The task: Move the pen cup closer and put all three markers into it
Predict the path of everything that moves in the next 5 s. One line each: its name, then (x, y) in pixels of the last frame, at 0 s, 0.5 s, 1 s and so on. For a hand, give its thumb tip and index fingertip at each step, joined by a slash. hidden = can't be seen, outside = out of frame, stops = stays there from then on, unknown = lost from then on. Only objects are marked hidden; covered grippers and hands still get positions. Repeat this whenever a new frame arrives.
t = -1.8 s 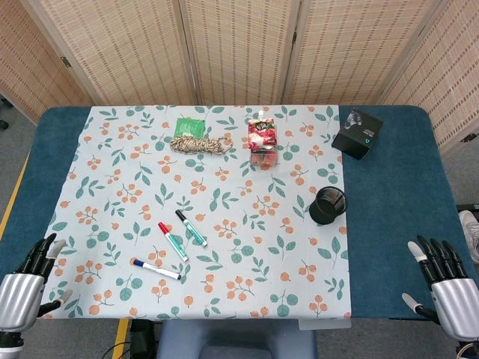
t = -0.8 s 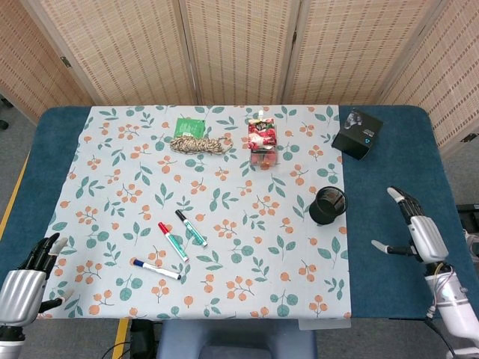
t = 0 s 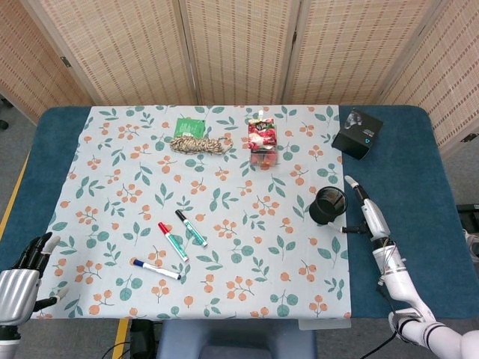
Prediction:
black mesh pen cup: (328, 206) (316, 210) (287, 216) (249, 217) (222, 217) (214, 217) stops
left robot hand: (67, 289)/(59, 237) (66, 289)/(57, 238) (65, 290)/(53, 239) (59, 290)/(45, 238) (51, 291)/(34, 238) (48, 290)/(30, 237) (58, 287)/(45, 236) (80, 282)/(74, 232) (101, 278)/(104, 242) (133, 277)/(138, 256) (154, 267)/(158, 256)
right robot hand: (329, 224)/(345, 177) (312, 225)/(320, 186) (282, 229)/(286, 192) (244, 231)/(246, 194) (218, 231)/(217, 195) (223, 232)/(222, 185) (309, 247)/(310, 193) (377, 270)/(381, 219) (389, 278)/(395, 227) (387, 280)/(390, 230) (387, 283)/(388, 232)

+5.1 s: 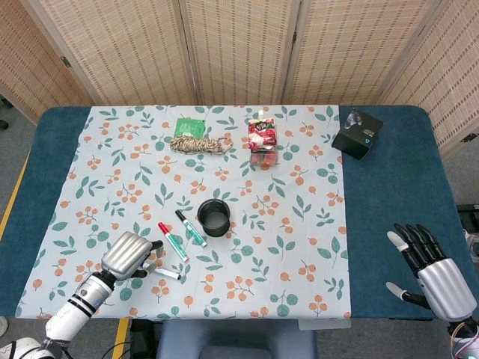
blue-capped marker: (156, 269) (156, 269) (156, 269) (156, 269) (155, 271) (156, 268) (169, 247) (202, 217) (225, 213) (228, 214) (223, 213)
left robot hand: (156, 264)/(159, 255) (156, 270)/(163, 261) (157, 274)/(166, 264) (160, 275)/(168, 266) (161, 276)/(168, 268) (162, 274)/(166, 264) (178, 249)/(178, 238) (210, 218)/(208, 205) (234, 213)/(232, 201) (239, 214)/(237, 203) (233, 213)/(229, 203)
right robot hand: (387, 283)/(388, 233) (389, 287)/(390, 235) (390, 289)/(392, 237) (390, 290)/(392, 239) (390, 290)/(392, 239) (390, 289)/(393, 237) (392, 282)/(398, 228) (404, 278)/(418, 222) (423, 280)/(447, 224) (432, 284)/(461, 228) (425, 285)/(449, 230)

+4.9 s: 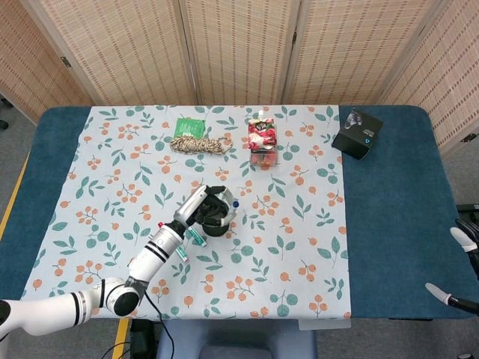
blue-capped marker: (225, 213) (218, 211) (214, 208) (218, 212) stops
left robot hand: (235, 214)/(231, 203) (225, 210)/(222, 199) (224, 228)/(228, 185) (192, 261)/(202, 234) (178, 274)/(190, 262) (181, 265)/(197, 255) (182, 260)/(198, 252) (180, 258)/(192, 252) (180, 257)/(188, 252) (180, 258)/(187, 252) (183, 256)/(188, 245)
right robot hand: (426, 284)/(451, 229) (419, 287)/(440, 233) (418, 289)/(438, 234) (407, 290)/(421, 235) (400, 291)/(409, 237) stops

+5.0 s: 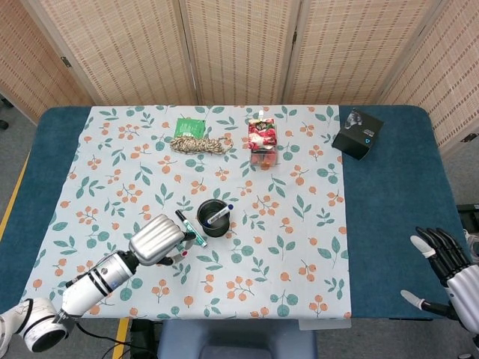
red-capped marker: (173, 240) (192, 219) (223, 218) (221, 216) (219, 216) (219, 215) (219, 215) (219, 215) (219, 215) (219, 215) (223, 213)
left robot hand: (183, 256)/(188, 245) (204, 224)/(203, 210) (238, 221)/(237, 208) (233, 219)/(232, 202) (224, 231)/(230, 190) (190, 263)/(203, 225) (157, 274)/(178, 247) (161, 263)/(181, 243) (175, 253)/(194, 241) (183, 247)/(203, 236) (190, 246)/(211, 234)
right robot hand: (401, 291)/(411, 237) (405, 283)/(418, 227) (412, 284)/(429, 228) (413, 287)/(429, 231) (410, 288)/(425, 233) (404, 289)/(416, 235) (399, 290)/(408, 236) (399, 289)/(407, 235) (401, 289)/(411, 235) (404, 287)/(416, 234) (407, 286)/(420, 233)

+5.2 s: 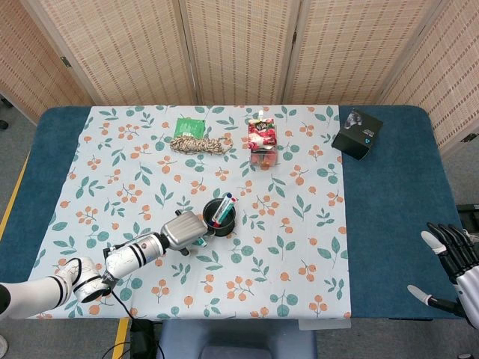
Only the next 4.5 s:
black-capped marker: (191, 228) (191, 228) (191, 228) (188, 230) (183, 229) (184, 223) (207, 214) (218, 208) (220, 211) (224, 213)
left robot hand: (193, 247)/(214, 233) (193, 243)/(213, 231) (195, 244)/(210, 235) (194, 243)/(202, 238) (189, 242)/(195, 234) (196, 235)/(192, 225) (225, 220)/(211, 214) (236, 209)/(221, 204) (234, 212)/(219, 206) (213, 223)/(214, 179)
right robot hand: (408, 286)/(421, 233) (411, 287)/(426, 233) (411, 288)/(427, 235) (411, 289)/(427, 235) (408, 288)/(423, 235) (406, 284)/(420, 230) (411, 280)/(429, 225) (417, 281)/(437, 225) (420, 282)/(443, 228) (418, 284)/(440, 230)

